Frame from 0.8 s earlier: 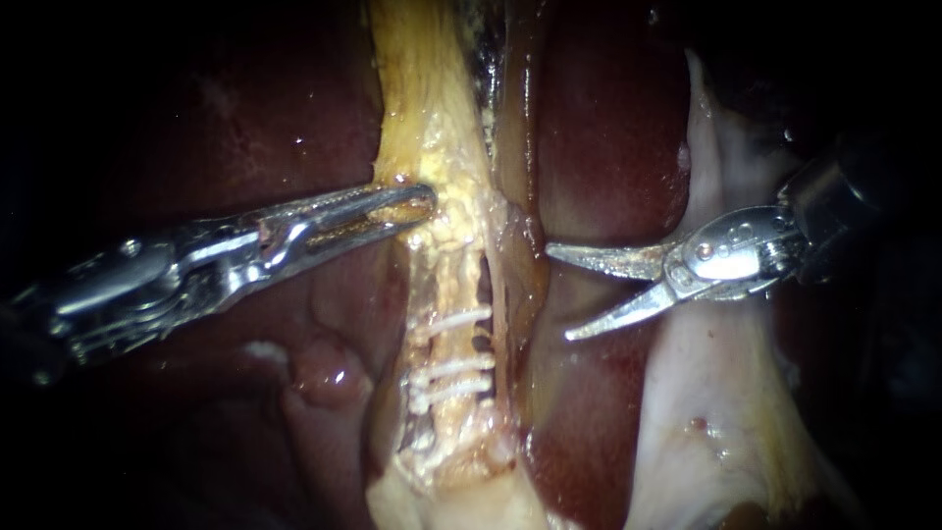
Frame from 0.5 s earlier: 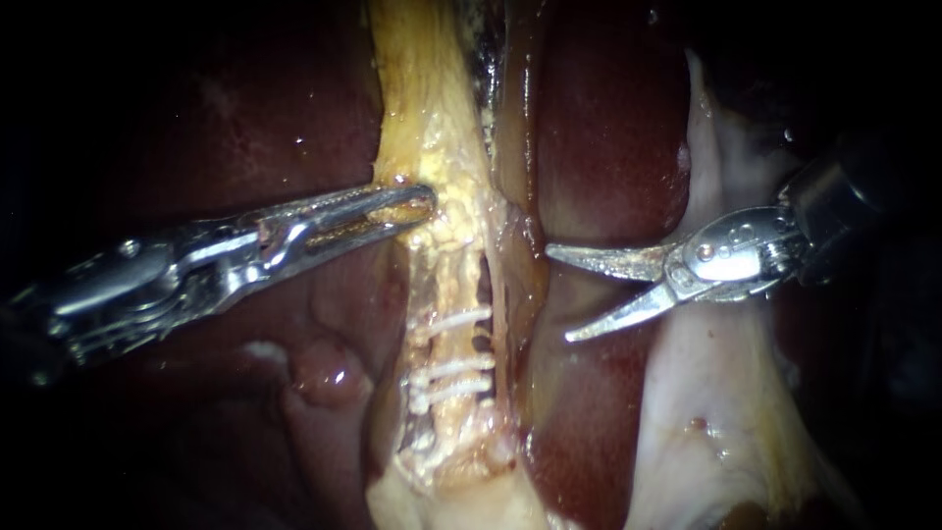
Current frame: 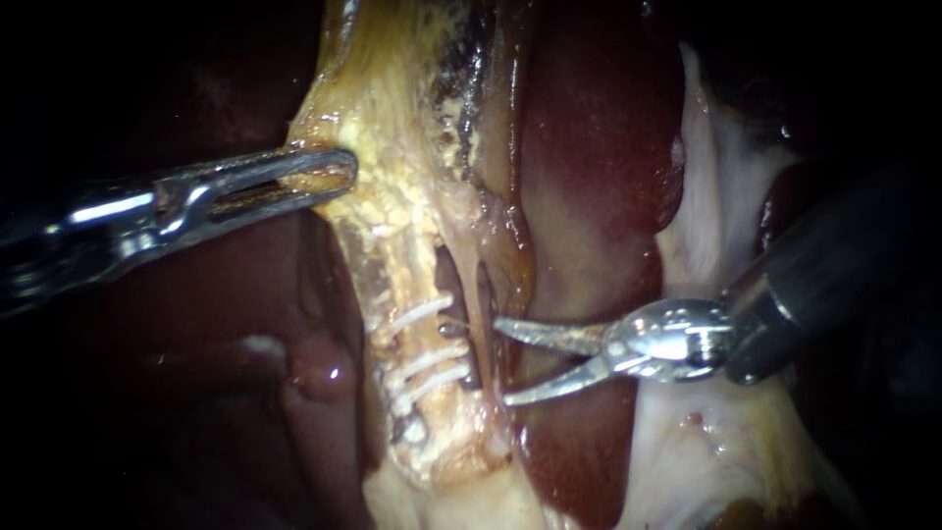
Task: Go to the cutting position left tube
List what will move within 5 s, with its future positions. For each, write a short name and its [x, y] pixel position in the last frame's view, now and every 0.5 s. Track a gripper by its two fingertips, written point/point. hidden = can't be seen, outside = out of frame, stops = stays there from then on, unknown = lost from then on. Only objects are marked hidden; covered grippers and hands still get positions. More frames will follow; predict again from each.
right gripper (scissors): [495, 322]/[505, 400] [447, 318]/[458, 386] [433, 322]/[434, 386] [418, 327]/[411, 387] [402, 341]/[388, 400] [396, 347]/[379, 406] [404, 342]/[393, 401] [411, 353]/[405, 409] [400, 366]/[391, 419] [369, 364]/[353, 412] [368, 362]/[352, 409]

